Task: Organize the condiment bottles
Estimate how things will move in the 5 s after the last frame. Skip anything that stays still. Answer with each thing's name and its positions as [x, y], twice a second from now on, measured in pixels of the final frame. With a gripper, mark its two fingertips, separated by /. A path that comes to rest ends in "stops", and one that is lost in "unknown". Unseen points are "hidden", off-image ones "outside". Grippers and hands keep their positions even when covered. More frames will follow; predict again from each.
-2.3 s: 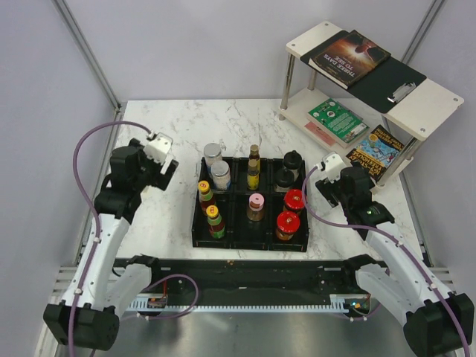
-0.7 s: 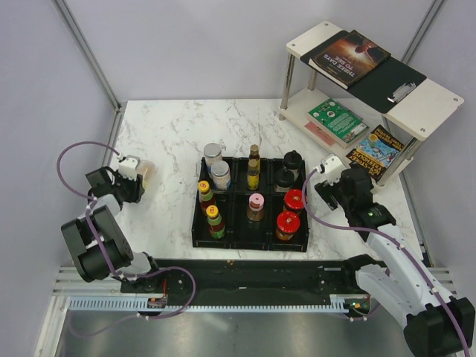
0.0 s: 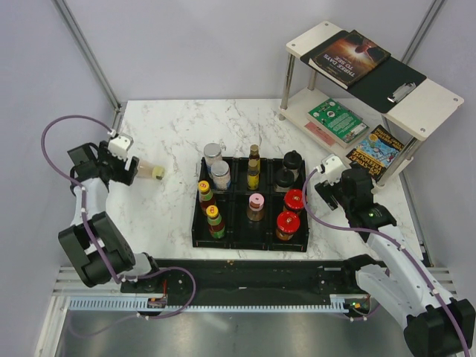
spice jar with pale yellow lid: [149, 170] [149, 170] [149, 170] [150, 170] [155, 170] [164, 163] [184, 160] [214, 166] [222, 174] [223, 177] [223, 178]
left gripper: [138, 158]/[127, 154] [142, 173]/[132, 145] [149, 184]/[147, 148] [151, 182]/[153, 151] [155, 180]/[158, 154] [161, 174]/[163, 151] [181, 172]/[180, 152] [208, 179]/[208, 158] [217, 185]/[216, 165] [219, 188]/[217, 168] [218, 189]/[217, 169]
right gripper: [315, 186]/[330, 177] [314, 186]/[330, 177] [313, 187]/[329, 178] [313, 187]/[329, 178] [313, 185]/[329, 177] [310, 168]/[325, 159] [282, 164]/[291, 148] [238, 182]/[239, 157] [230, 186]/[231, 161] [230, 187]/[230, 165] [232, 185]/[230, 167]

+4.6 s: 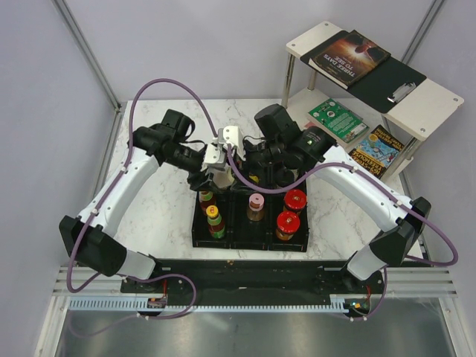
spice jar with pale yellow lid: [223, 178] [223, 178] [222, 181] [224, 179] [222, 177] [230, 175] [241, 173] [245, 210] [249, 229] [248, 228] [247, 226]
left gripper: [219, 188]/[217, 168] [218, 189]/[217, 169] [218, 194]/[215, 172] [219, 193]/[218, 165] [220, 195]/[220, 162] [209, 180]/[202, 149] [194, 160]/[179, 133] [180, 165]/[163, 149] [172, 169]/[154, 159] [171, 171]/[152, 161] [168, 164]/[148, 153]
right gripper: [231, 187]/[230, 165] [232, 185]/[230, 167] [235, 185]/[232, 170] [237, 184]/[234, 169] [235, 183]/[233, 168] [241, 181]/[240, 166] [251, 179]/[250, 165] [248, 213]/[249, 200] [246, 231]/[249, 218] [243, 229]/[249, 215] [262, 202]/[270, 188]

